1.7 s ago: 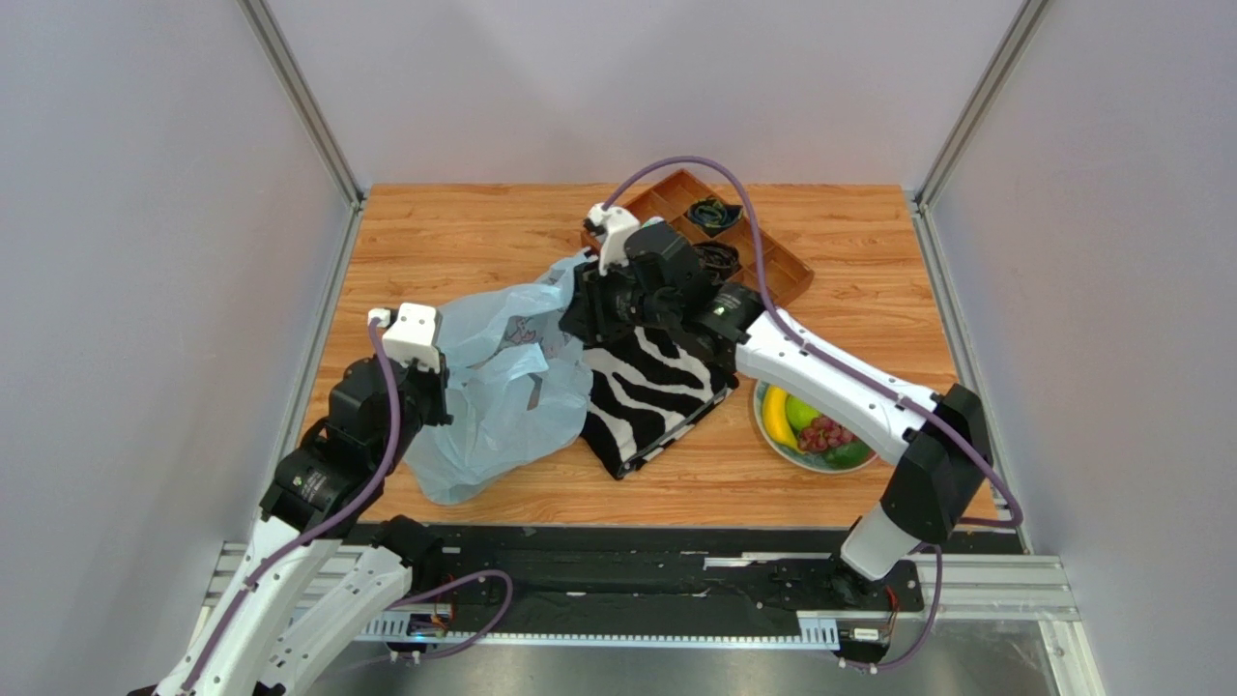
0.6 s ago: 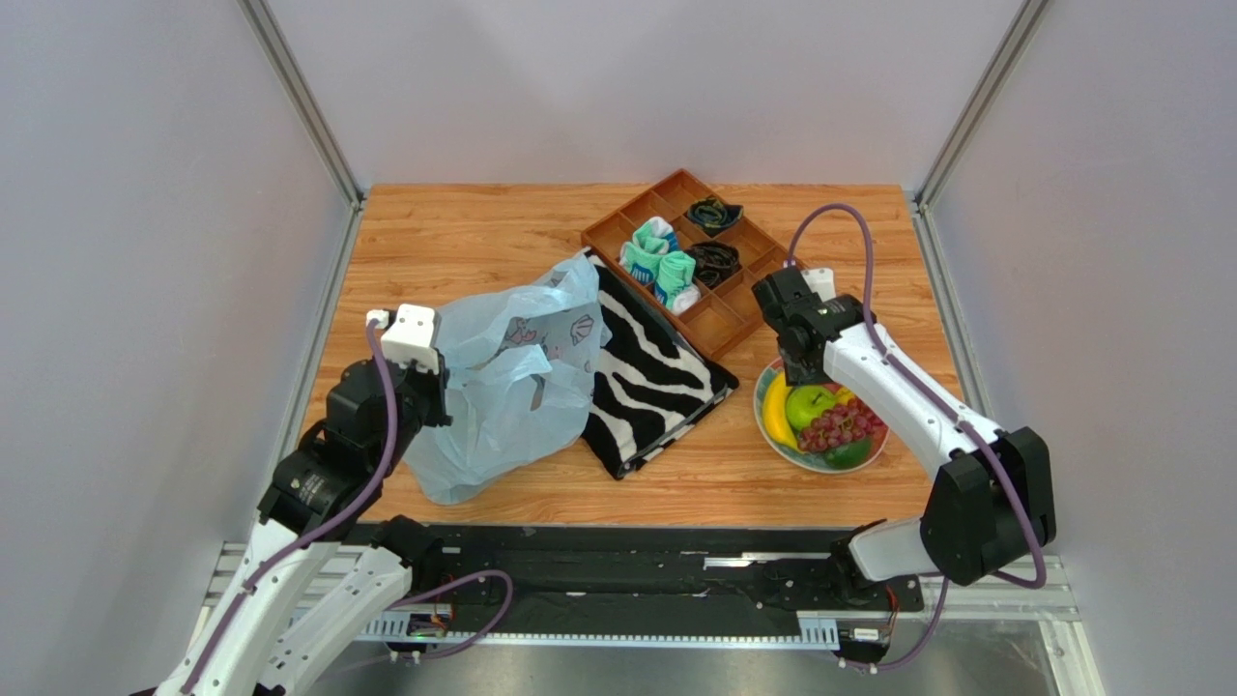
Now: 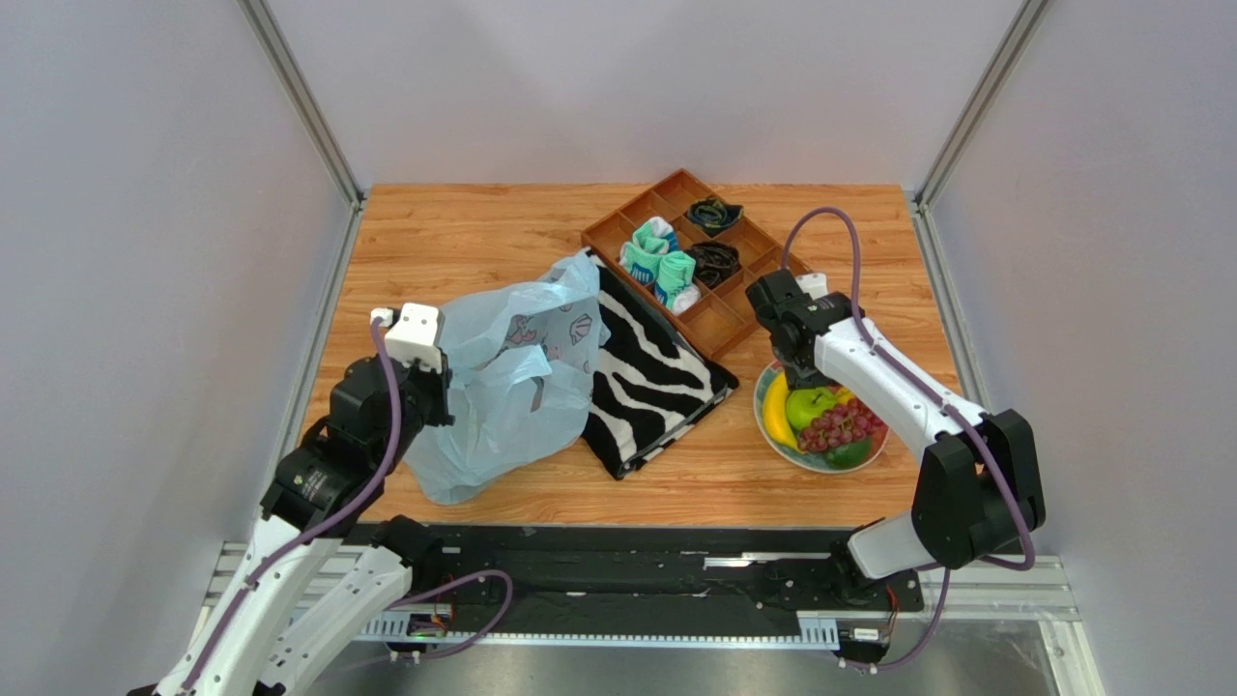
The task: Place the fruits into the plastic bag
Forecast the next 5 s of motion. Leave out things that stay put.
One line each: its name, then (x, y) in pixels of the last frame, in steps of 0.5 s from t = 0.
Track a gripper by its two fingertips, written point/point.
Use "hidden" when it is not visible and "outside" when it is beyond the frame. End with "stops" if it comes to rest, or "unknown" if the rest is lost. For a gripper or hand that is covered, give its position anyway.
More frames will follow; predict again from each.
bunch of red grapes: (839, 427) (839, 427) (839, 427) (839, 427) (839, 424) (834, 419) (830, 400) (801, 359) (692, 340) (613, 335) (545, 322)
robot's right gripper: (816, 384)/(835, 382) (822, 391)/(835, 390) (832, 392)/(832, 392) (849, 388)/(849, 388) (867, 365)/(867, 365) (890, 345)/(890, 345) (879, 328)/(879, 328) (833, 291)/(833, 291) (707, 260)/(707, 260) (592, 256)/(592, 256) (537, 244)/(537, 244)

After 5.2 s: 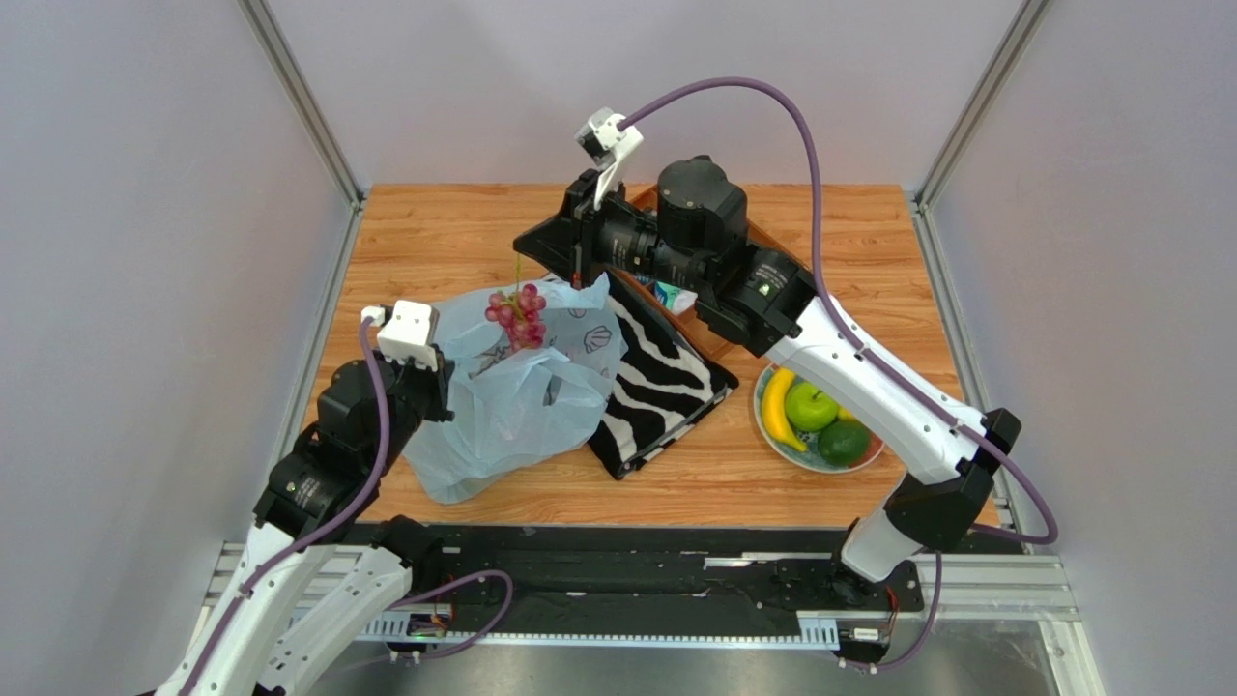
bunch of red grapes: (518, 317) (533, 350) (539, 379) hidden hidden (518, 377) stops
robot's right gripper: (517, 242)/(517, 242) (524, 310)/(524, 310) (500, 362)/(500, 362) (524, 366)/(524, 366) (522, 378)/(542, 365) (527, 368)/(562, 346) (604, 351)/(645, 332) (769, 337)/(807, 340) (810, 366)/(834, 373) (813, 375)/(830, 380) (816, 381)/(831, 386)

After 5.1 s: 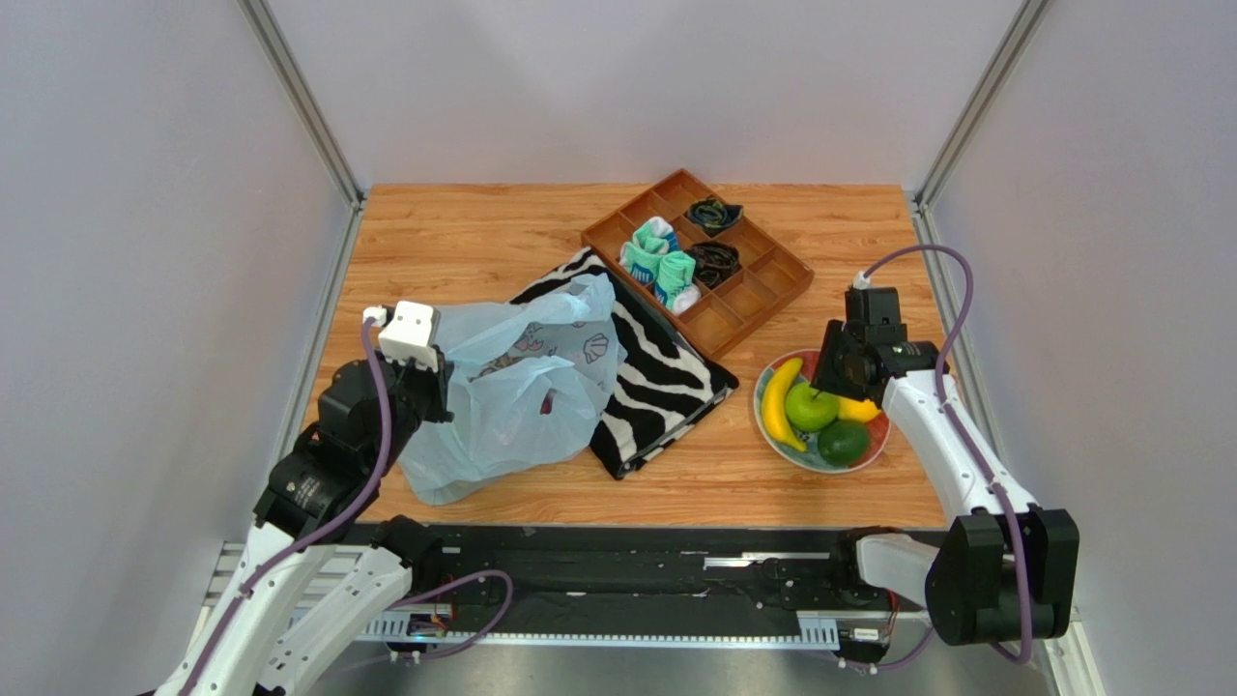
green apple: (810, 406) (810, 406) (812, 407) (811, 397) (776, 369) (640, 350) (566, 348) hidden hidden (549, 406) (549, 406)
robot's right gripper: (816, 383)/(831, 387) (816, 387)/(828, 390) (819, 389)/(820, 389) (821, 384)/(821, 384) (790, 348)/(790, 348) (643, 332)/(643, 332) (555, 343)/(555, 343) (528, 410)/(528, 410) (520, 415)/(537, 405) (538, 394)/(561, 379) (638, 342)/(673, 329)

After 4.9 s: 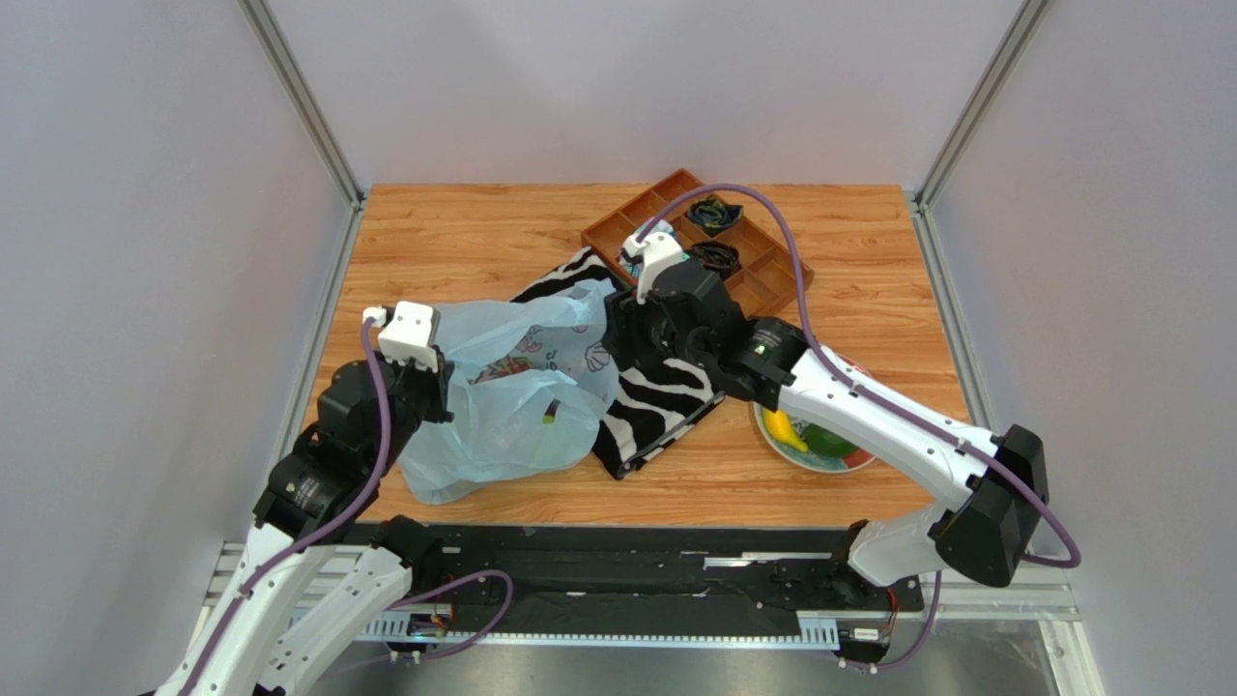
yellow banana: (781, 406) (781, 406) (781, 406) (781, 406) (784, 408) (771, 392) (721, 354) (629, 395) (596, 371) (573, 343) (531, 376)
robot's right gripper: (606, 341)/(638, 325) (748, 370)/(789, 372) (758, 396)/(798, 401) (757, 407)/(792, 411) (768, 410)/(784, 412) (765, 402)/(781, 404) (704, 364)/(715, 364) (628, 419)/(632, 414) (591, 379)/(595, 377) (562, 339)/(569, 339) (519, 393)/(529, 389)

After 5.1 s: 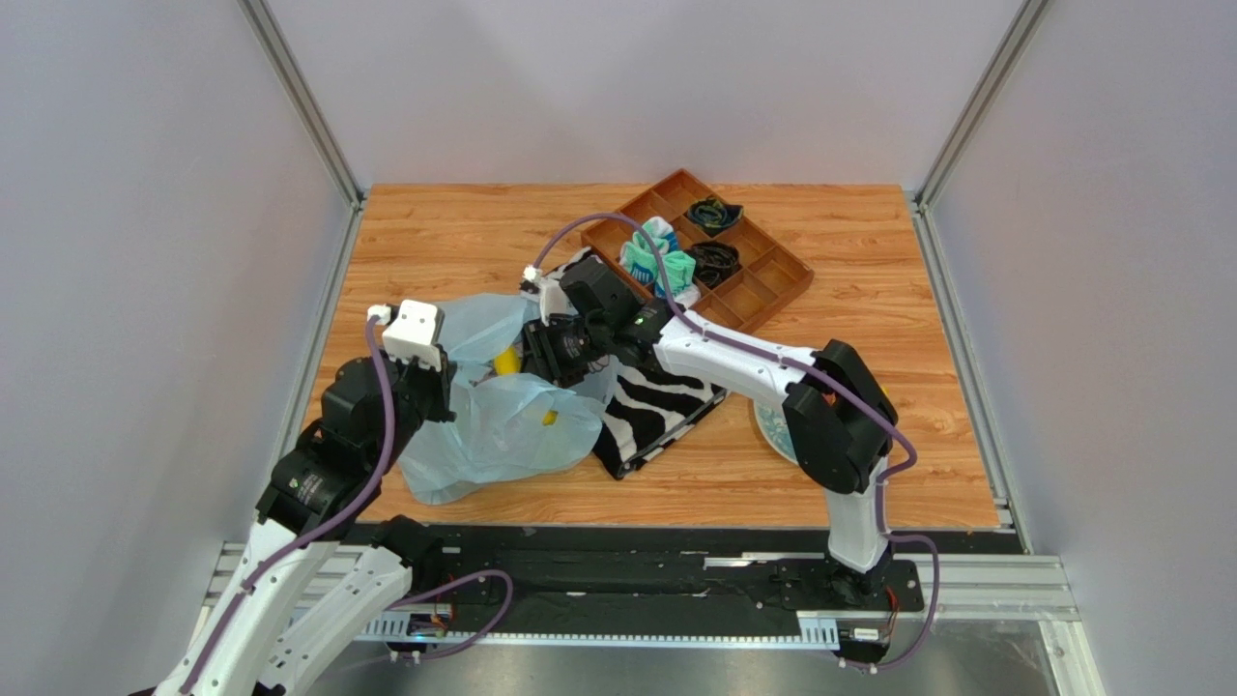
robot's right gripper: (516, 397)/(526, 393) (509, 406)/(525, 399) (511, 402)/(530, 392) (556, 369)/(576, 360) (662, 366)/(686, 360) (784, 402)/(840, 423) (824, 418)/(876, 452) (815, 416)/(862, 453) (811, 421)/(853, 456) (814, 423)/(851, 454) (800, 413)/(836, 442)

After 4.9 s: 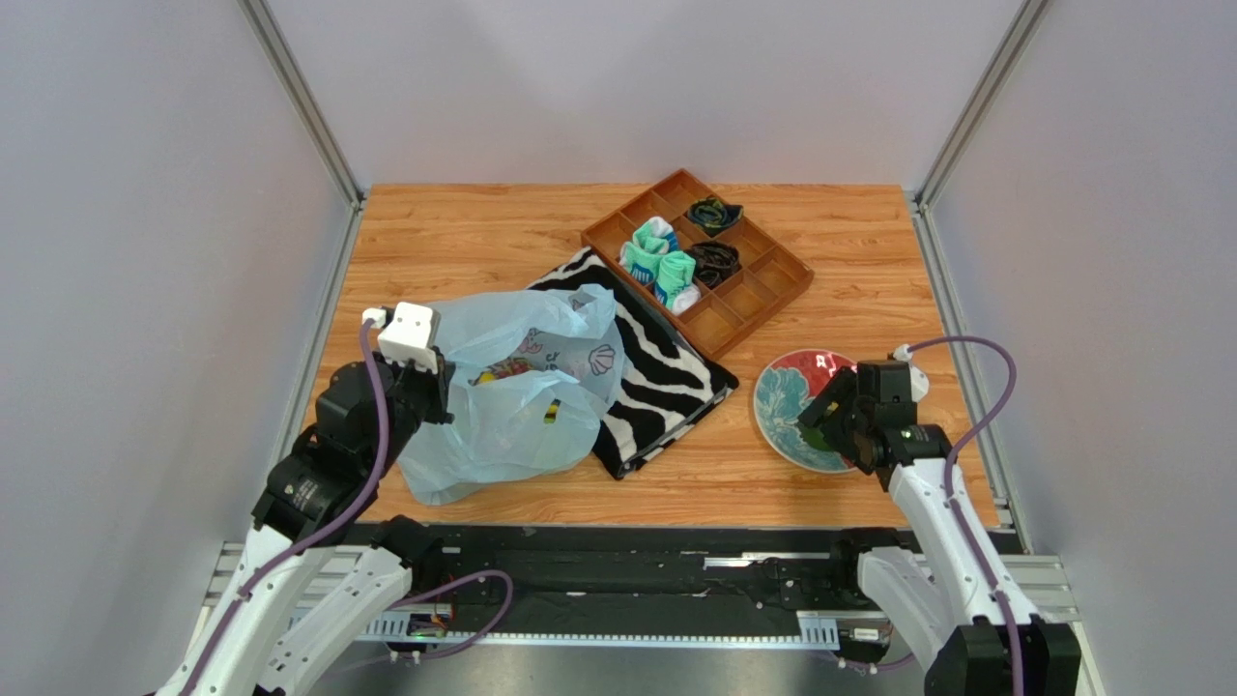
dark green avocado: (823, 429) (785, 398) (669, 351) (557, 361) hidden hidden hidden hidden hidden hidden hidden
robot's right gripper: (804, 417)/(841, 447) (764, 389)/(796, 412) (645, 349)/(680, 354) (515, 386)/(547, 377) (490, 426)/(520, 412) (487, 433)/(521, 414) (487, 431)/(520, 411) (532, 379)/(565, 362) (633, 371)/(674, 361) (784, 349)/(835, 377) (845, 370)/(892, 408)

